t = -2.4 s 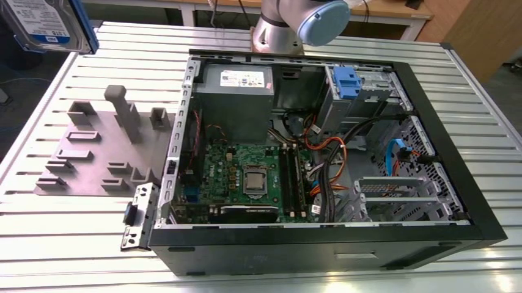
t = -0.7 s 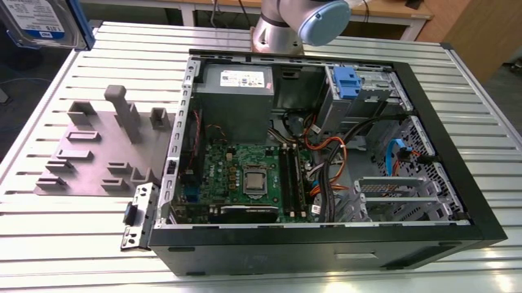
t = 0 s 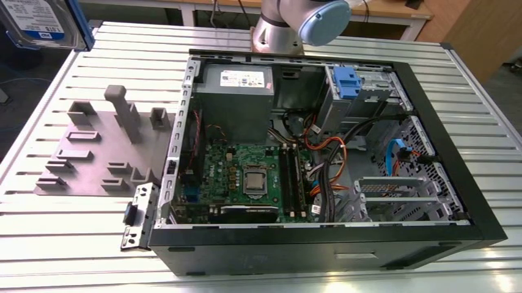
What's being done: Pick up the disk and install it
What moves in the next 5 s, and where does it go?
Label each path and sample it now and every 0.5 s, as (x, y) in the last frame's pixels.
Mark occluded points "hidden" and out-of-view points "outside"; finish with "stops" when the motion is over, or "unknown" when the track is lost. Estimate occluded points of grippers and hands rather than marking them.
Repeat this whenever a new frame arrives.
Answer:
hard disk in blue caddy: (42, 19) (42, 19) (42, 19) (46, 19) (47, 19) (47, 20) (47, 20) (47, 20) (48, 20) stops

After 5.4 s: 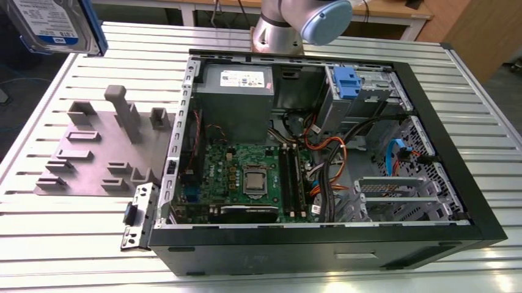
hard disk in blue caddy: (54, 21) (54, 22) (54, 22) (56, 22) (57, 22) (58, 22) (59, 22) (60, 22) (60, 22) (63, 22) (65, 22)

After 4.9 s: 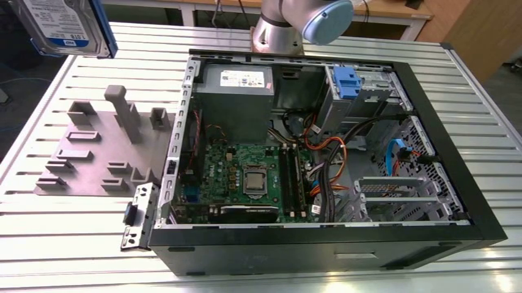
hard disk in blue caddy: (65, 22) (65, 22) (66, 21) (66, 21) (66, 20) (66, 20) (66, 20) (66, 20) (72, 20) (76, 20) (77, 20)

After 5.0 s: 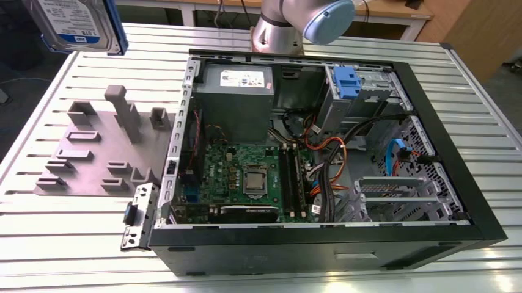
hard disk in blue caddy: (77, 20) (77, 20) (78, 20) (79, 20) (80, 20) (80, 20) (81, 20) (84, 20) stops

